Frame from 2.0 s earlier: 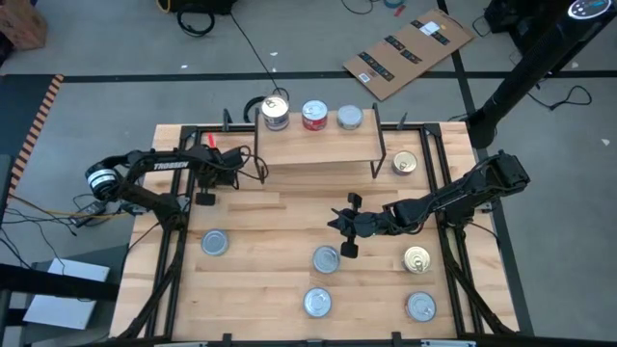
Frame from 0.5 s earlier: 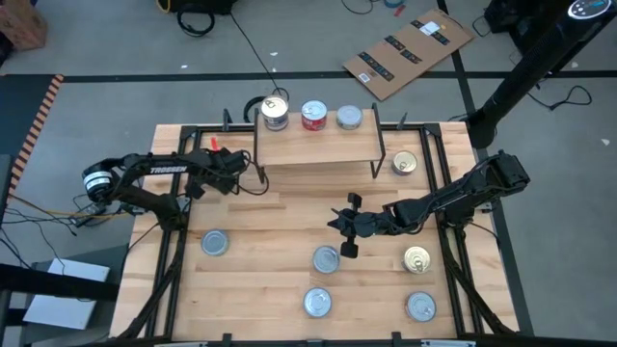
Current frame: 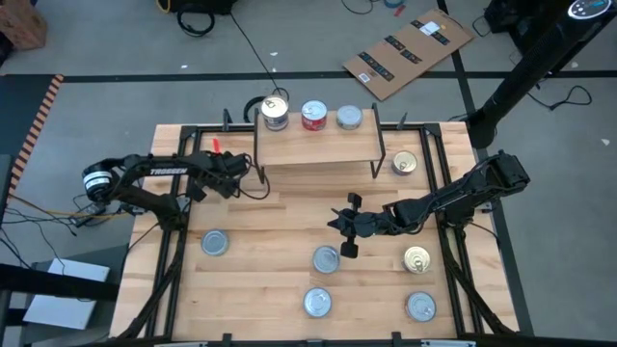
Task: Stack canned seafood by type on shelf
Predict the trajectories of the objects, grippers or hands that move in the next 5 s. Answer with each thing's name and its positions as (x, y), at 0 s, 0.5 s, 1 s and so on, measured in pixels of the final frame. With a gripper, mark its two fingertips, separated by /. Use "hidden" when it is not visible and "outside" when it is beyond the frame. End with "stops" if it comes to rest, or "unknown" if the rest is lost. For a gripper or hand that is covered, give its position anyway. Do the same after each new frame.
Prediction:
flat silver can: hidden hidden hidden hidden hidden hidden hidden (267, 220) (274, 220) (281, 220) (291, 221)
robot's left gripper: (215, 177)/(215, 178) (222, 188)/(221, 188) (232, 203)/(232, 204) (245, 216)/(244, 217) (274, 224)/(274, 224) (255, 213)/(254, 213) (231, 212)/(231, 212) (251, 216)/(251, 216) (266, 217)/(266, 217) (275, 219)/(275, 219) (296, 221)/(296, 221)

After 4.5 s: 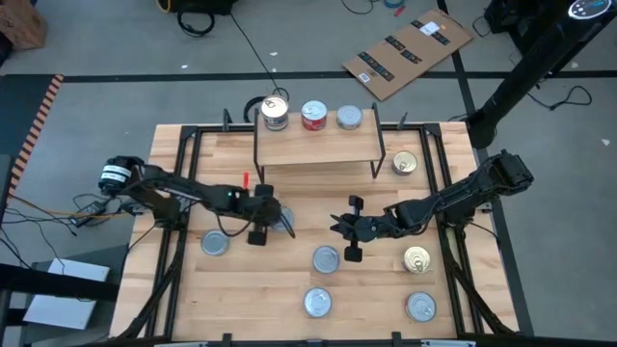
flat silver can: (281, 220) (291, 221) (300, 222) (309, 223) (310, 223) (310, 224) (307, 223) stops
robot's left gripper: (275, 219)/(275, 219) (296, 221)/(296, 221) (307, 220)/(307, 220) (306, 220)/(306, 220) (302, 221)/(302, 221) (301, 221)/(301, 221) (295, 224)/(295, 224) (307, 224)/(307, 224) (309, 230)/(309, 230) (303, 227)/(303, 227) (291, 226)/(291, 226)

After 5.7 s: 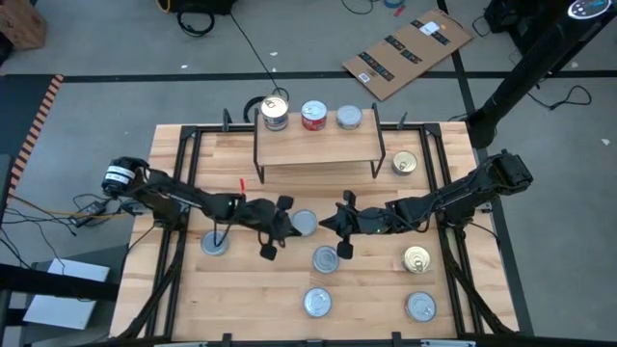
flat silver can: (304, 223) (304, 223) (305, 223) (306, 223) (304, 221) (305, 225) (306, 220) (307, 217) (307, 217) (314, 206) (331, 180)
robot's left gripper: (301, 234)/(301, 235) (297, 232)/(296, 236) (298, 227)/(296, 235) (298, 229)/(296, 234) (301, 232)/(301, 232) (305, 230)/(305, 230) (309, 219)/(309, 219) (309, 217)/(309, 217) (310, 217)/(310, 217) (311, 214)/(311, 216) (313, 209)/(312, 219)
robot's right gripper: (319, 224)/(320, 223) (317, 223)/(317, 222) (316, 226)/(316, 225) (316, 226)/(316, 225) (316, 227)/(316, 225) (321, 228)/(321, 227) (322, 235)/(324, 225) (320, 230)/(322, 210) (311, 228)/(312, 212) (312, 222)/(312, 213) (331, 195)/(333, 186)

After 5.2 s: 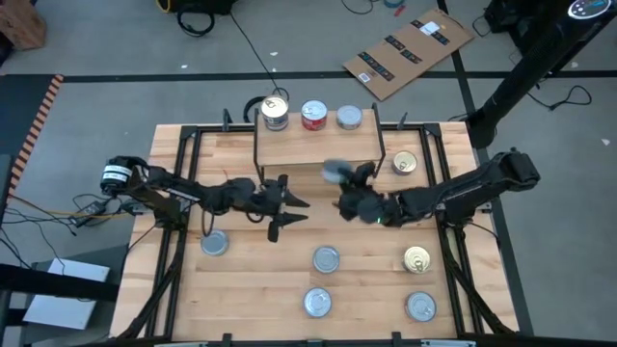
flat silver can: (336, 172) (345, 129) (350, 114) stops
robot's right gripper: (338, 177)/(340, 169) (347, 129)/(348, 122) (352, 120)/(352, 112) (350, 119)/(353, 105) (350, 120)/(354, 105) (348, 117)/(354, 102) (346, 124)/(353, 109) (344, 126)/(351, 111) (344, 125)/(354, 109) (357, 132)/(361, 124) (368, 183)/(368, 181)

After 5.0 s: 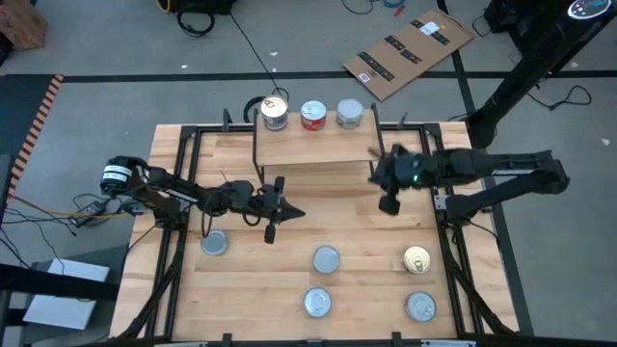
blue can with gold lid: (415, 260) (415, 260) (415, 260) (424, 258) (432, 255) (432, 256) hidden (362, 228) (348, 226) (335, 223) (329, 221)
blue sheet: hidden hidden hidden hidden hidden (451, 28) (428, 64) stops
robot's left gripper: (305, 214)/(305, 215) (303, 221)/(303, 221) (302, 222)/(302, 223) (301, 229)/(301, 230) (301, 229)/(301, 230) (300, 229)/(300, 229) (300, 228)/(300, 228) (301, 227)/(301, 227) (302, 225)/(301, 228) (307, 217)/(305, 231) (318, 212)/(316, 230)
robot's right gripper: (368, 183)/(368, 181) (383, 241)/(383, 239) (411, 264)/(411, 263) (416, 258)/(416, 258) (421, 258)/(422, 256) (417, 259)/(422, 255) (417, 255)/(417, 254) (382, 241)/(382, 241) (348, 221)/(348, 221) (345, 225)/(346, 220) (344, 231)/(348, 218)

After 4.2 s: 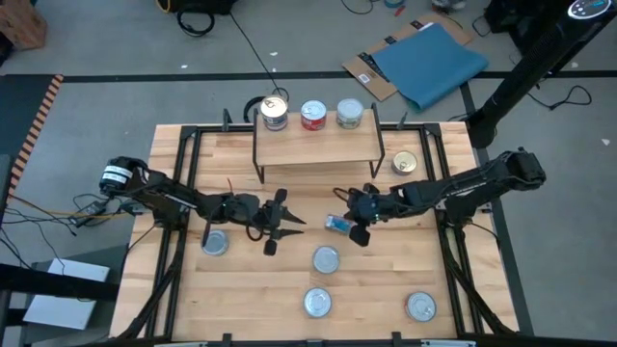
blue can with gold lid: (338, 225) (333, 223) (327, 221) (325, 219) (324, 219) (324, 218) (307, 193) (288, 165) (279, 153) (276, 149) (274, 146)
robot's left gripper: (305, 224)/(303, 232) (310, 216)/(308, 232) (320, 210)/(318, 229) (323, 209)/(320, 226) (324, 211)/(321, 228) (324, 214)/(321, 227) (312, 189)/(311, 201) (288, 164)/(288, 174) (280, 149)/(281, 160) (277, 145)/(278, 160) (280, 143)/(283, 157)
robot's right gripper: (345, 218)/(345, 218) (344, 229)/(348, 219) (344, 231)/(348, 217) (344, 231)/(348, 218) (344, 231)/(348, 218) (344, 231)/(348, 218) (344, 223)/(347, 212) (341, 213)/(342, 212) stops

